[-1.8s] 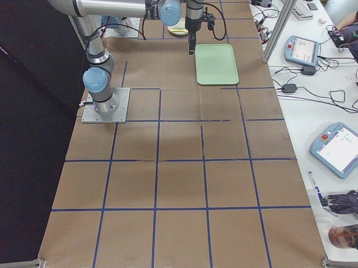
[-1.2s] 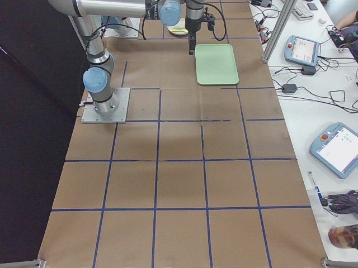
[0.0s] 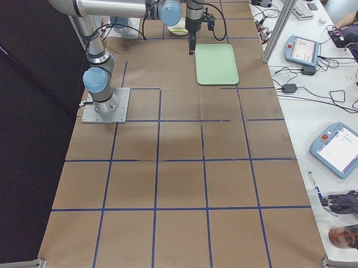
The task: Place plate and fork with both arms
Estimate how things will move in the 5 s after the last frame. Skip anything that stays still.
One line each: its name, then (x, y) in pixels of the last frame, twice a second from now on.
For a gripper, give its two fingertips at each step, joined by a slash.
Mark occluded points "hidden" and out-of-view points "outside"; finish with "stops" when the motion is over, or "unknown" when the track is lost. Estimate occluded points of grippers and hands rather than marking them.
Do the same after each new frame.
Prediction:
white round plate: (180, 27) (180, 27) (180, 27) (180, 27) (180, 27) (180, 27) (180, 27) (181, 28) (185, 30) (192, 34) (201, 42)
yellow plastic fork: (180, 31) (180, 31) (180, 31) (180, 31) (180, 31) (180, 31) (180, 31) (180, 32) (185, 34) (192, 39) (201, 46)
pale green spoon: (181, 27) (181, 27) (181, 27) (181, 27) (181, 27) (181, 27) (181, 27) (182, 28) (186, 30) (193, 35) (202, 42)
robot's left gripper: outside/(184, 1) (183, 2)/(182, 7) (181, 10)/(181, 15) (179, 14)/(180, 18) (179, 16)/(179, 19) (179, 18)/(179, 20) (178, 19)/(178, 21) (179, 20)/(179, 20) (183, 20)/(183, 20) (189, 26)/(189, 26) (204, 38)/(204, 38)

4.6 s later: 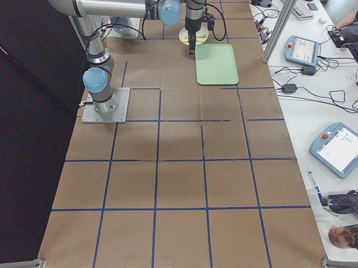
white round plate: (194, 35) (203, 43) (212, 51) (219, 57) stops
yellow plastic fork: (194, 40) (203, 48) (212, 56) (219, 62) stops
pale green spoon: (195, 36) (204, 44) (213, 52) (220, 59) stops
robot's left gripper: (191, 27)/(191, 27) (206, 40)/(207, 40) (213, 47)/(213, 47) (214, 49)/(215, 49) (214, 50)/(214, 50) (213, 50)/(213, 50) (210, 43)/(213, 46) (204, 18)/(207, 25) outside/(191, 5) outside/(180, 0) outside
robot's right gripper: (190, 43)/(191, 54) (190, 43)/(191, 54) (190, 43)/(191, 54) (190, 43)/(191, 55) (190, 44)/(190, 55) (190, 44)/(190, 55) (190, 44)/(190, 55) (190, 44)/(190, 55) (190, 44)/(190, 55) (191, 43)/(191, 54) (198, 40)/(199, 51)

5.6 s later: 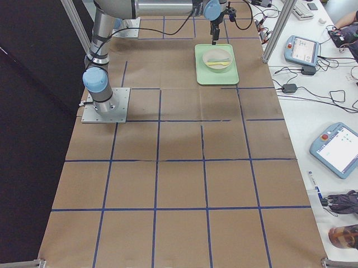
robot's left gripper: outside/(178, 0) outside/(178, 0) outside/(177, 1) outside/(177, 1) outside/(177, 1) outside/(177, 1) outside/(182, 1) outside outside outside outside
robot's right gripper: (212, 35)/(213, 45) (214, 42)/(216, 50) (216, 51)/(216, 57) (215, 57)/(215, 62) (215, 60)/(216, 65) (216, 62)/(216, 67) (216, 62)/(216, 67) (216, 63)/(216, 68) stops

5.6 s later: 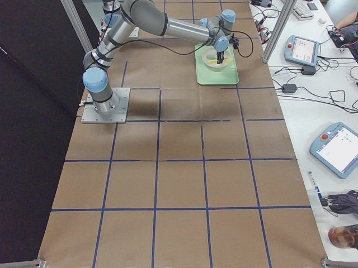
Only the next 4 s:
yellow plastic fork: (220, 60) (221, 64) (222, 68) (223, 71) (222, 74) (222, 76) stops
robot's right gripper: (218, 63)/(218, 64) (219, 59)/(219, 60) (221, 64)/(221, 65) (220, 75)/(220, 75) (219, 76)/(220, 78) (221, 68)/(223, 77) (219, 56)/(222, 66) (203, 45)/(206, 56) (189, 42)/(191, 53)

